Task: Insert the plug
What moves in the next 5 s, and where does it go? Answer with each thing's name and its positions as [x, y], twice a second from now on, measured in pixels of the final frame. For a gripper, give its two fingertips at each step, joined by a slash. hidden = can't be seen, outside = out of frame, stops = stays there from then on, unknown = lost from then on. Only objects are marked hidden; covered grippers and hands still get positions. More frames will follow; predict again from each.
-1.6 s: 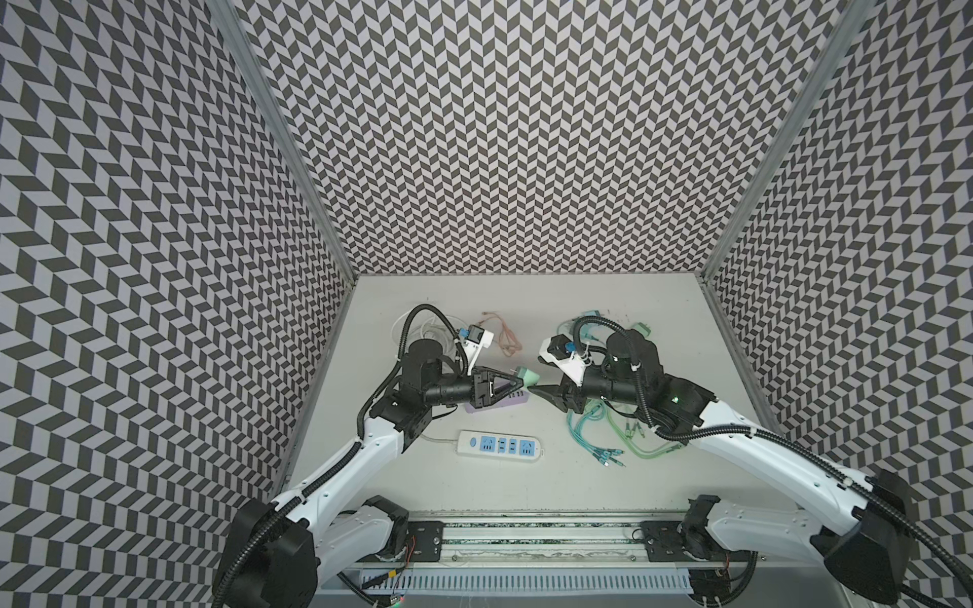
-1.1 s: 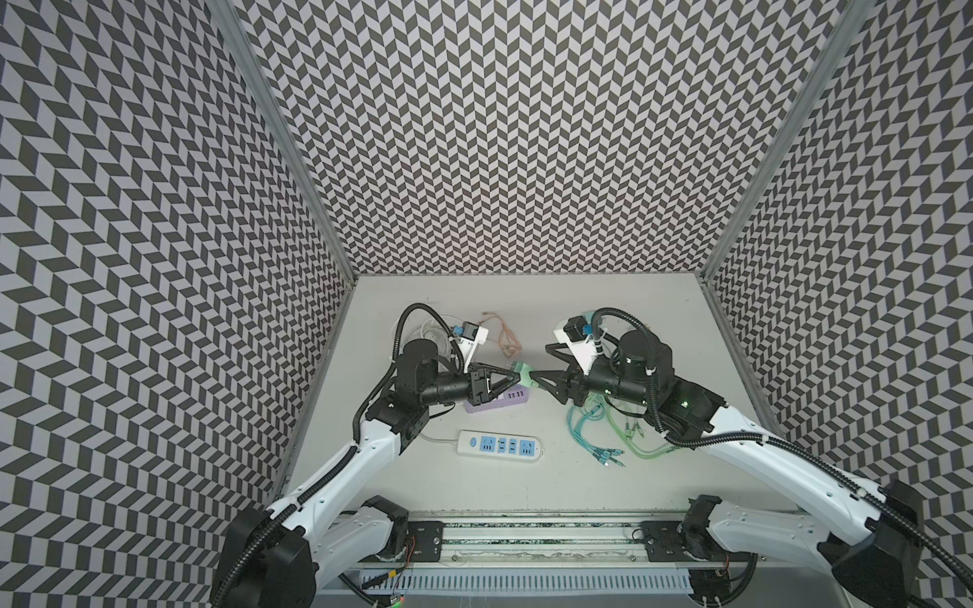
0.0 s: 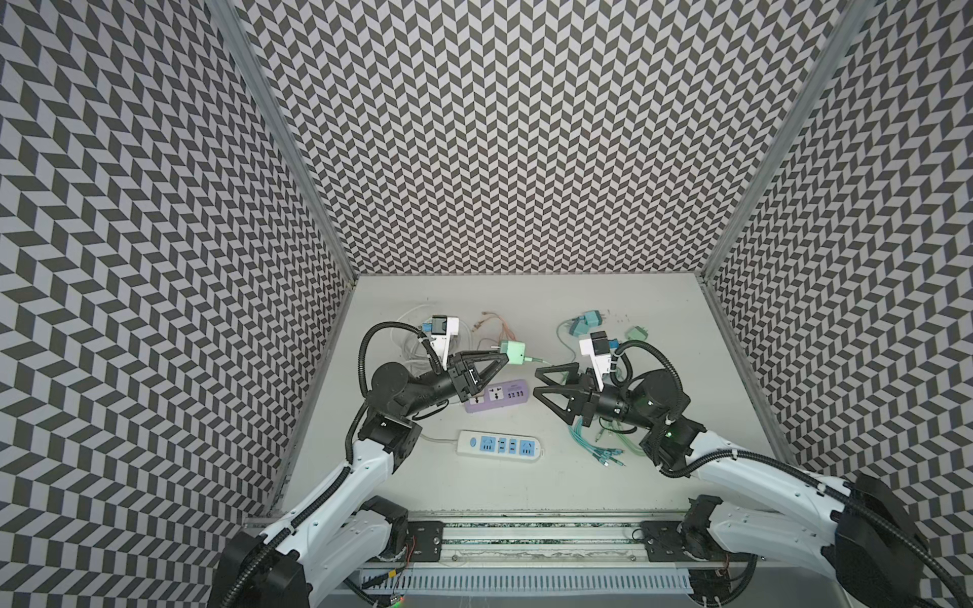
light green charger plug: [514, 353] [515, 356] [516, 360] [518, 364] [520, 362] [521, 350] [525, 321] [517, 313] [512, 325] [511, 341] [505, 355]
left gripper: [506, 353]/[508, 360] [508, 357]/[509, 365] [510, 362]/[510, 369] [512, 364]/[513, 373] [512, 362]/[515, 373] [500, 357]/[506, 370] [485, 363]/[491, 373] [470, 370]/[474, 378] [461, 378]/[464, 386] [459, 391]/[461, 400] [460, 396]/[461, 406]
right gripper: [535, 371]/[534, 392] [531, 365]/[529, 385] [526, 359]/[523, 378] [525, 358]/[519, 372] [525, 358]/[518, 368] [528, 344]/[521, 354] [531, 316]/[524, 325] [523, 309]/[515, 318] [518, 319]/[511, 328] [517, 337]/[509, 347] [511, 350]/[504, 361]

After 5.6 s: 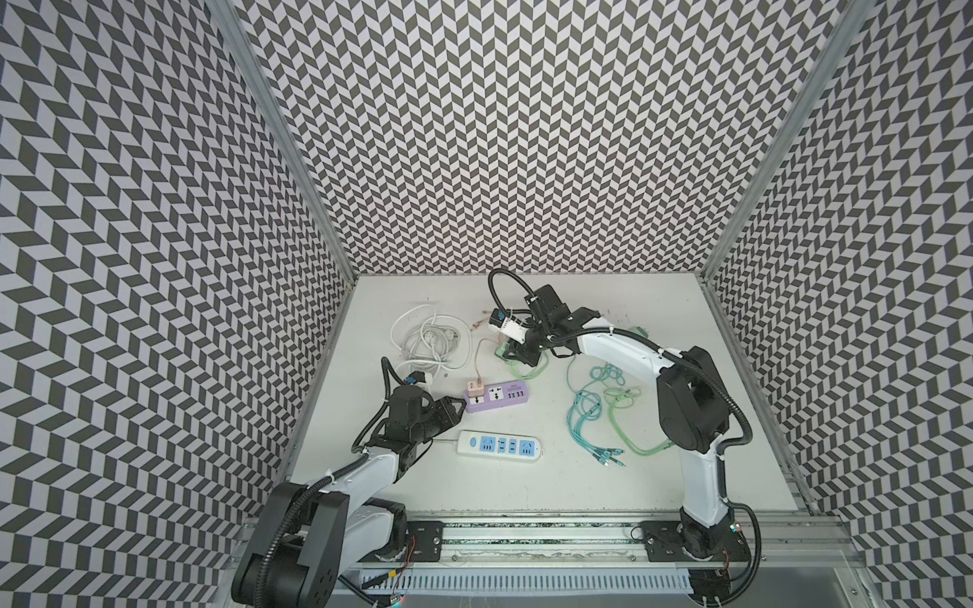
light green charger plug: [505, 351] [502, 360] [498, 370] [496, 376] [496, 378] stops
right gripper: [511, 347]/[505, 357] [508, 357]/[504, 367] [504, 366]/[501, 378] [502, 371]/[500, 383] [502, 374]/[500, 384] [500, 374]/[500, 385] [500, 375]/[499, 386] stops

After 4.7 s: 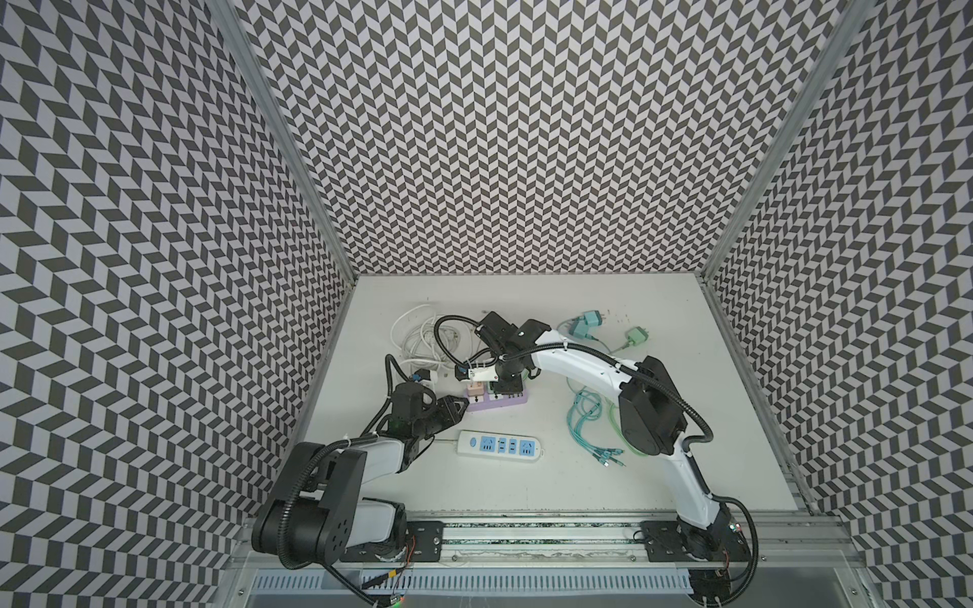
left gripper: [468, 400]/[465, 410] [468, 399]/[465, 409] [465, 395]/[462, 406] [464, 394]/[461, 405] [463, 393]/[461, 403] [462, 387]/[461, 397] [462, 374]/[464, 384] [464, 367]/[466, 375] stops
right gripper: [496, 380]/[496, 392] [495, 380]/[495, 392] [494, 378]/[494, 391] [496, 377]/[497, 390] [499, 375]/[501, 390] [515, 371]/[517, 388] [550, 351]/[548, 365] [586, 336]/[583, 352] [618, 324]/[616, 347] [633, 321]/[627, 342] [629, 323]/[623, 343]

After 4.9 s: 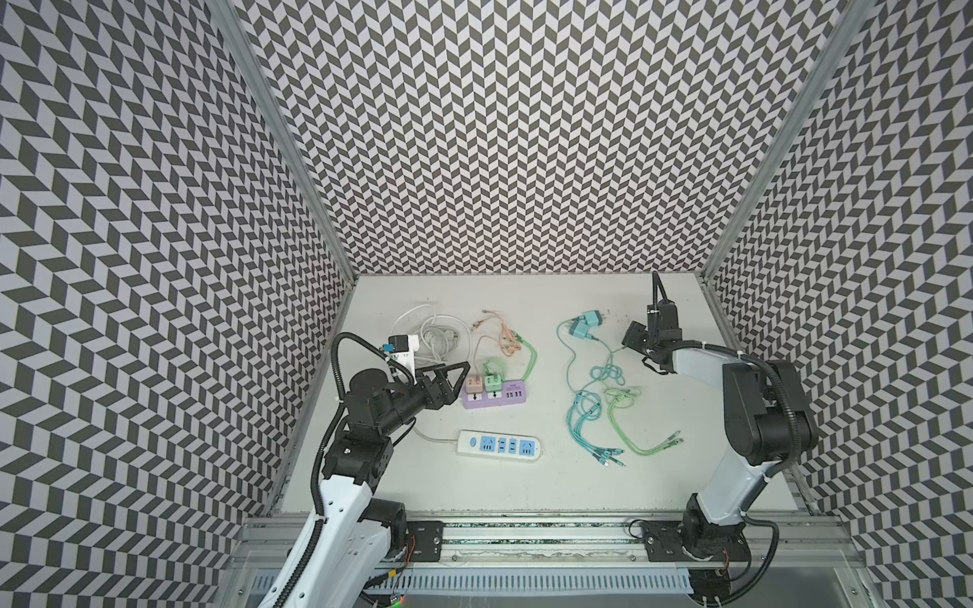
green charger plug: hidden hidden hidden hidden hidden [619, 303] [596, 304] [563, 328] [548, 353] [539, 369] [537, 374]
left gripper: [468, 362]/[467, 371] [468, 362]/[467, 371] [468, 363]/[467, 371] [468, 363]/[467, 371] [468, 362]/[467, 370] [470, 362]/[469, 370] [477, 363]/[476, 371] [490, 364]/[493, 373] [515, 368]/[521, 376] [524, 370]/[530, 379] [528, 373]/[532, 380]
right gripper: [629, 324]/[623, 344] [628, 322]/[620, 340] [628, 321]/[620, 338] [626, 321]/[620, 335] [625, 321]/[620, 333] [618, 301]/[614, 311] [598, 302]/[591, 312] [567, 324]/[558, 337] [554, 349]/[545, 364] [545, 365]/[534, 380] [541, 371]/[530, 386]

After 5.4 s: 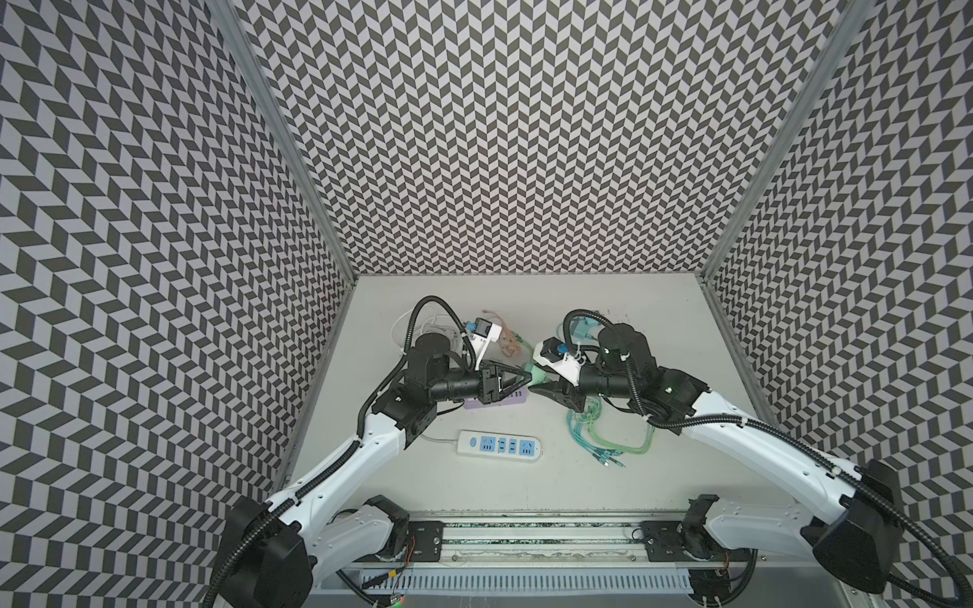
left gripper: [531, 374]/[532, 380] [532, 372]/[532, 378] [529, 362]/[529, 370] [526, 357]/[527, 365] [524, 355]/[525, 362] [526, 358]/[527, 364] [533, 361]/[534, 367] [538, 364]/[539, 370] [540, 364]/[543, 372] [537, 361]/[543, 371] [524, 361]/[531, 374]
right gripper: [541, 371]/[529, 386] [546, 365]/[534, 388] [559, 368]/[546, 393] [562, 377]/[554, 403] [562, 370]/[560, 392] [556, 366]/[555, 387] [552, 359]/[548, 381] [554, 357]/[547, 377] [555, 357]/[547, 372] [556, 355]/[547, 367] [553, 353]/[544, 364]

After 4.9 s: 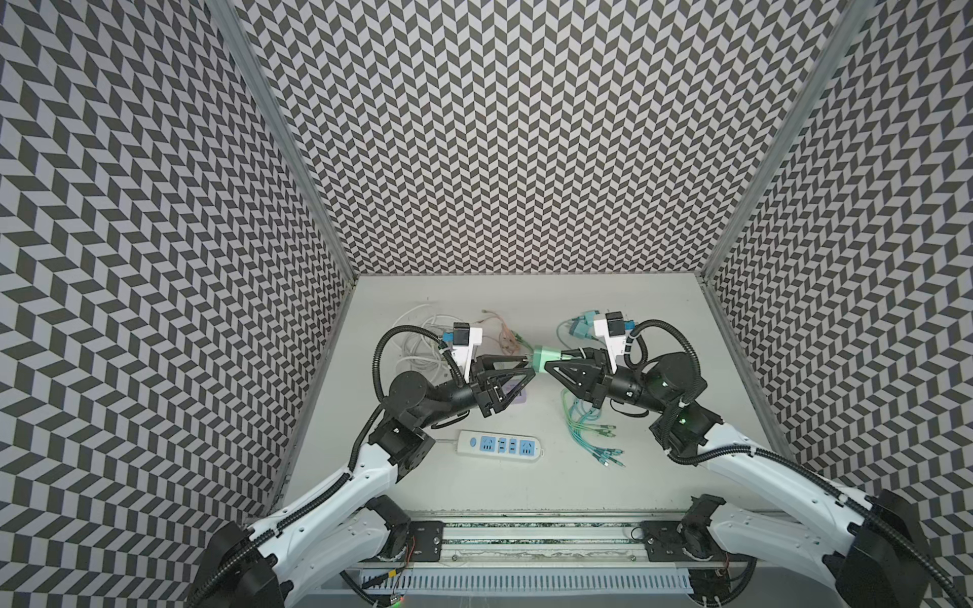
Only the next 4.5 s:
green charger plug: [547, 360] [542, 351] [537, 338] [532, 322] [520, 359] [509, 396] [497, 433] [491, 436] stops
left gripper: [528, 359]/[535, 372] [499, 378]/[505, 386] [483, 394]/[488, 401] [474, 407]/[476, 416] [472, 413]/[472, 424] [469, 420]/[468, 431] [467, 426]/[464, 438] [466, 426]/[463, 438] [464, 431]/[462, 443] [462, 439]/[461, 451]
right gripper: [553, 354]/[544, 365] [548, 346]/[539, 357] [543, 333]/[534, 344] [538, 318]/[529, 328] [525, 355]/[518, 366] [512, 393]/[507, 404] [499, 430]/[496, 442] [493, 431]/[492, 443] stops

